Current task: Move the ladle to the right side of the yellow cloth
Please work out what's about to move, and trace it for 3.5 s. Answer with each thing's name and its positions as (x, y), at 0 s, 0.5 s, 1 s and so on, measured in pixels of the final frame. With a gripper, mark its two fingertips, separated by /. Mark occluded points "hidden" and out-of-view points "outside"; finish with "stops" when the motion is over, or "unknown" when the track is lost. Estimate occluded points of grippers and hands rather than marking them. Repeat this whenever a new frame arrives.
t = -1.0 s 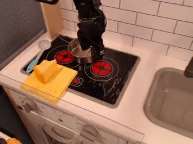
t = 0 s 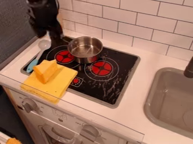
ladle with blue handle: (39, 56) (38, 56) (37, 56) (36, 55) (34, 54) (40, 48) (84, 60) (92, 67)
black robot gripper: (40, 37)/(56, 44) (37, 43)/(50, 49) (34, 50)/(44, 54) (31, 56)/(39, 59) (30, 58)/(37, 60) (36, 51)/(43, 54) (78, 63)/(85, 66) (86, 70)/(92, 74)

